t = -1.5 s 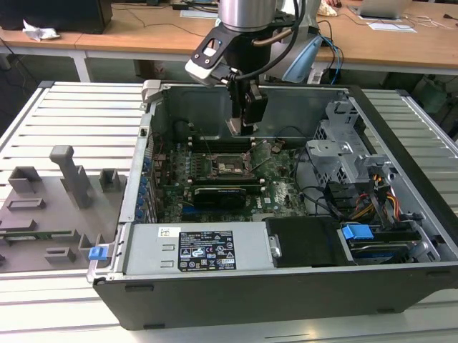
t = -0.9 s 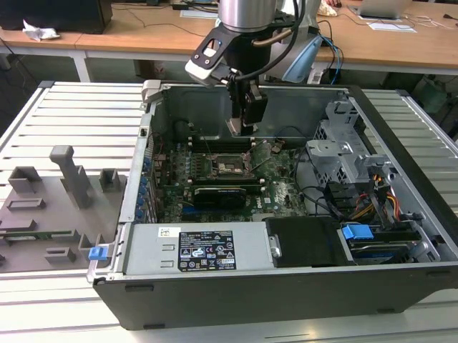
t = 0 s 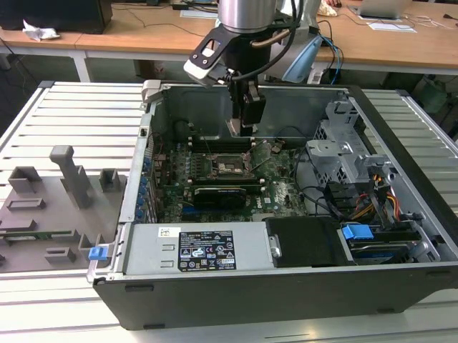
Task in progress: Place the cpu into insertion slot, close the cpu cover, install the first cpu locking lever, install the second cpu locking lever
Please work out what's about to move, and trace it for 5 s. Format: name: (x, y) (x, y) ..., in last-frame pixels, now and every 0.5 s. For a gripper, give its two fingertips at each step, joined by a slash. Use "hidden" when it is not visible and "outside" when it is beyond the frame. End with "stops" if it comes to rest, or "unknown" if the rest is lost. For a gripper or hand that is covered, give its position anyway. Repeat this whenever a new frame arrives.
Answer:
silver square CPU: (242, 127) (241, 129) (241, 130) (241, 132) (239, 134) (237, 137) (236, 140) (236, 143) (236, 146) (235, 149) (235, 153)
gripper: (245, 136)/(239, 121) (244, 138)/(240, 123) (243, 141)/(240, 126) (243, 142)/(240, 127) (239, 145)/(237, 130) (237, 146)/(235, 131) (236, 149)/(234, 134) (235, 153)/(233, 138) (235, 155)/(233, 141) (234, 159)/(233, 145) (234, 163)/(232, 148)

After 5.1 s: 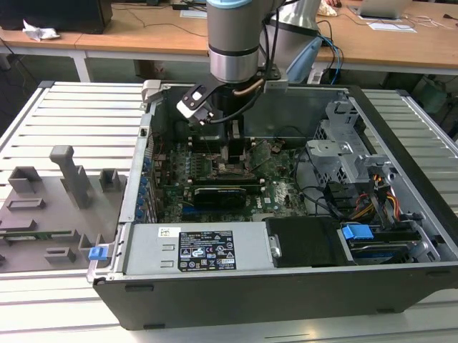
silver square CPU: (235, 154) (234, 157) (233, 159) (232, 161) (232, 162) stops
gripper: (234, 164)/(232, 149) (233, 167)/(231, 153) (233, 169)/(231, 154) (232, 169)/(230, 155) (231, 170)/(230, 156) stops

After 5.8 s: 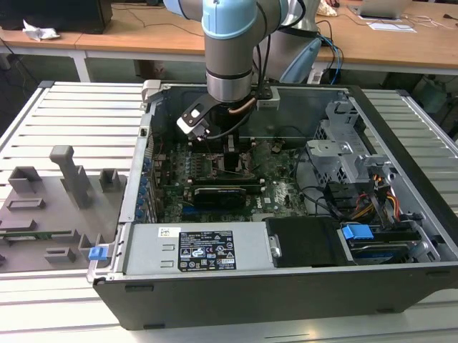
gripper: (230, 174)/(229, 157) (231, 172)/(229, 156) (231, 169)/(230, 158) (230, 165)/(230, 162) (230, 163)/(230, 163) (230, 162)/(230, 162) (231, 160)/(231, 160) (231, 159)/(231, 158) (231, 157)/(231, 157) (231, 155)/(231, 155) (231, 151)/(231, 151)

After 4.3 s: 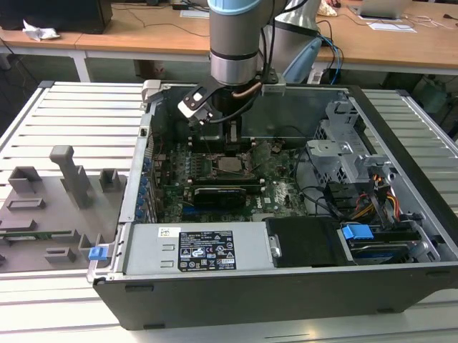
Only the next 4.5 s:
gripper: (231, 156)/(231, 156) (231, 152)/(231, 152) (231, 150)/(231, 150) (232, 148)/(232, 148) (232, 145)/(232, 145) (232, 142)/(232, 142) (234, 140)/(234, 140) (248, 140)/(248, 139) (254, 142)/(254, 142) (257, 144)/(257, 143)

